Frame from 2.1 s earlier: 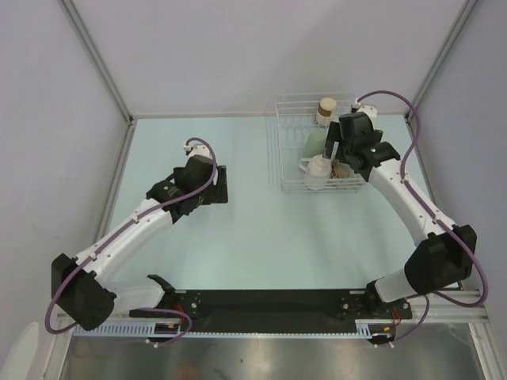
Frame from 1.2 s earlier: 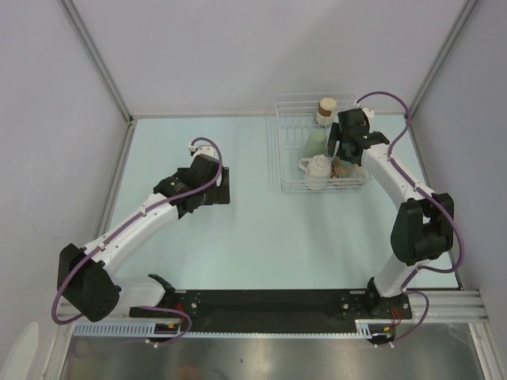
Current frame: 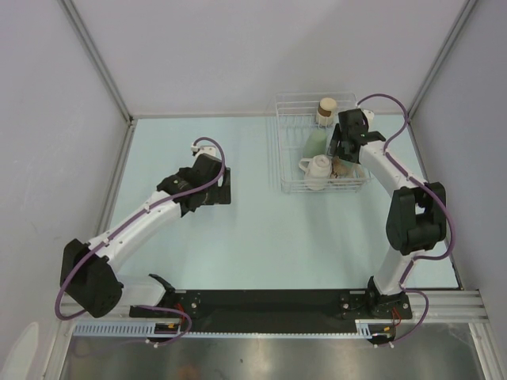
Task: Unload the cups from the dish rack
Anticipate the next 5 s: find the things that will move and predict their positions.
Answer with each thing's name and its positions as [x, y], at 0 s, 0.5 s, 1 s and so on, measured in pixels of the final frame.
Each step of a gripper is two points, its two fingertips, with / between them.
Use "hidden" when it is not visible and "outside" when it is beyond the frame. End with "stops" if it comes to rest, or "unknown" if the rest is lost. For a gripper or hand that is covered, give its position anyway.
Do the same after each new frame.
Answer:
tall beige mug with red coral pattern: [344, 161] [344, 161] [345, 160] [347, 151] [339, 141] [313, 139] [303, 141] [287, 153] [277, 165] [265, 168] [259, 163]
robot's left gripper: [195, 196]/[224, 195] [195, 196]/[224, 196] [196, 195]/[224, 194] [199, 193]/[227, 190] [209, 186]/[237, 182] [237, 168]/[258, 163] [246, 172]/[257, 165] [247, 162]/[256, 157] [250, 160]/[258, 156] [255, 163]/[258, 161] [256, 161]/[257, 160]
robot's right gripper: [336, 154]/[357, 160] [337, 155]/[359, 161] [338, 151]/[361, 157] [344, 138]/[367, 144] [336, 126]/[361, 134] [320, 133]/[335, 144] [321, 128]/[319, 139] [302, 145]/[301, 154] [284, 158]/[285, 167] [272, 158]/[272, 167] [269, 156]/[269, 165]

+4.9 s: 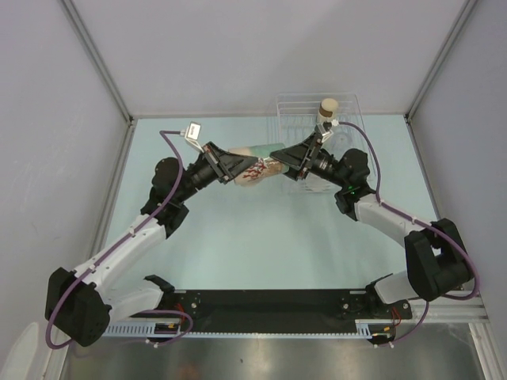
tall beige mug with red coral pattern: [259, 164] [260, 158] [263, 155] [262, 163] [247, 158] [231, 148] [212, 133] [208, 137] [215, 140] stops
robot's left gripper: [257, 160]/[258, 159] [256, 160]/[258, 159] [256, 151]/[259, 151] [258, 161]/[260, 161] [252, 159]/[253, 158] [239, 142]/[241, 141] [217, 119]/[220, 119] [213, 132]/[216, 131] [222, 135]/[225, 135] stops
robot's right gripper: [270, 155]/[269, 164] [268, 155]/[274, 165] [272, 146]/[282, 154] [274, 155]/[280, 165] [289, 139]/[292, 150] [295, 141]/[304, 151] [289, 142]/[304, 150] [291, 147]/[308, 156] stops

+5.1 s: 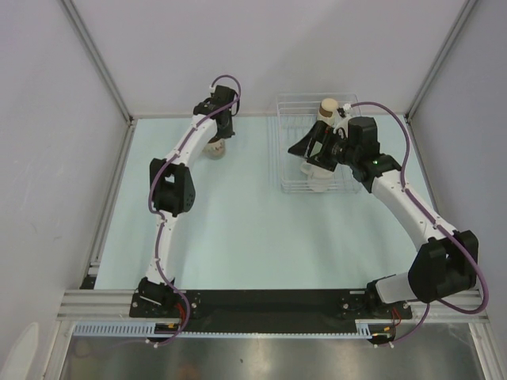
robot's left gripper: [222, 138]/[225, 137] [224, 137]/[227, 137] [227, 140]/[230, 140] [228, 145]/[231, 145] [220, 138]/[236, 137] [224, 114]/[252, 112] [230, 156]/[260, 158] [217, 173]/[246, 176] [215, 180]/[245, 183] [215, 184]/[244, 187] [216, 184]/[245, 187]
robot's right gripper: [290, 150]/[307, 159] [287, 149]/[304, 159] [288, 150]/[304, 159] [288, 149]/[305, 159] [289, 150]/[305, 160] [298, 151]/[320, 158] [316, 163]/[345, 165] [311, 169]/[338, 170] [311, 168]/[337, 171] [311, 169]/[332, 172] [310, 169]/[331, 172]

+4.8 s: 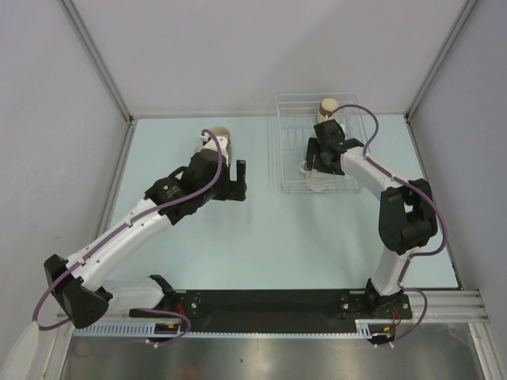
white mug with lettering: [318, 172] [317, 168] [315, 159] [311, 152] [299, 151] [275, 169] [262, 170] [272, 160] [254, 175] stops
robot's left gripper: [216, 183]/[245, 186] [218, 183]/[247, 187] [231, 180]/[259, 182] [238, 179]/[261, 177] [230, 166]/[247, 161] [242, 173]/[253, 172] [250, 174]/[259, 176] [249, 175]/[259, 175] [255, 177]/[261, 177] [259, 173]/[260, 173] [259, 176]/[261, 176]
robot's right gripper: [310, 169]/[332, 172] [312, 162]/[333, 165] [319, 155]/[337, 164] [321, 140]/[322, 152] [299, 149]/[298, 157] [277, 164]/[279, 171] [261, 166]/[263, 173] [278, 153]/[280, 160] [254, 173]/[256, 178] [255, 166]/[255, 172] [261, 163]/[260, 172]

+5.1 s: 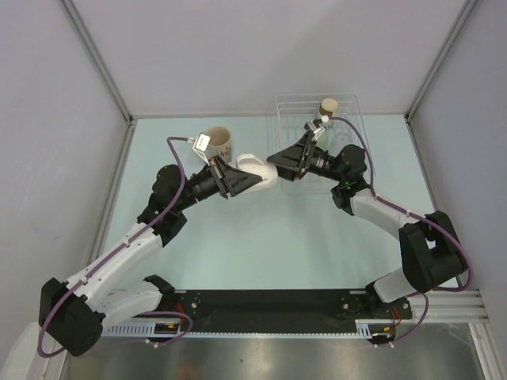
white mug with lettering: [256, 174] [247, 176] hidden [200, 155] [209, 171] [215, 174] [219, 175] stops
robot's left gripper: [259, 176]/[261, 176] [245, 167]/[248, 166] [206, 139]/[210, 138] [207, 156]/[211, 156] [218, 172]/[222, 172] [226, 176]/[230, 176] [227, 177]/[231, 177] [225, 174]/[239, 174] [219, 143]/[238, 142] [205, 142]/[229, 141] [202, 160]/[226, 160]
robot's right gripper: [268, 158]/[265, 167] [296, 140]/[296, 149] [288, 134]/[301, 144] [288, 142]/[304, 152] [289, 145]/[305, 155] [291, 146]/[308, 156] [293, 146]/[310, 156] [292, 151]/[309, 161] [294, 150]/[310, 160] [308, 138]/[335, 143] [308, 142]/[334, 145]

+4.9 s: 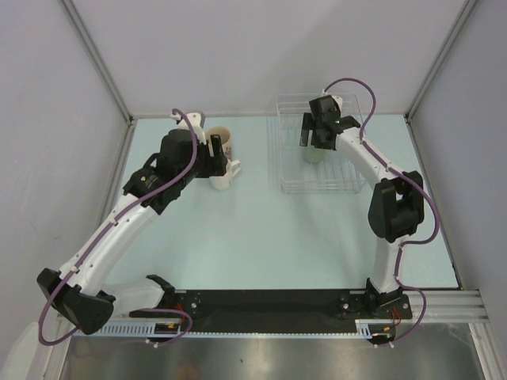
pale green cup: [315, 146] [315, 146] [315, 146] [315, 146] [315, 146] [309, 119] [294, 146] [283, 150] [278, 159] [262, 168] [250, 171]
robot's left gripper: [203, 159]/[226, 159] [202, 163]/[225, 163] [203, 168]/[226, 168] [204, 170]/[227, 170] [205, 170]/[228, 170] [206, 169]/[229, 169] [217, 164]/[237, 164] [242, 178]/[251, 175] [243, 163]/[249, 164] [245, 163]/[251, 164] [251, 167]/[254, 166]
robot's right gripper: [309, 143]/[335, 146] [307, 138]/[332, 141] [305, 143]/[329, 146] [310, 145]/[327, 148] [308, 145]/[326, 147] [304, 114]/[325, 117] [288, 151]/[300, 157] [285, 148]/[282, 154] [279, 157]/[277, 163] [263, 165]/[263, 171] [249, 172]/[248, 177]

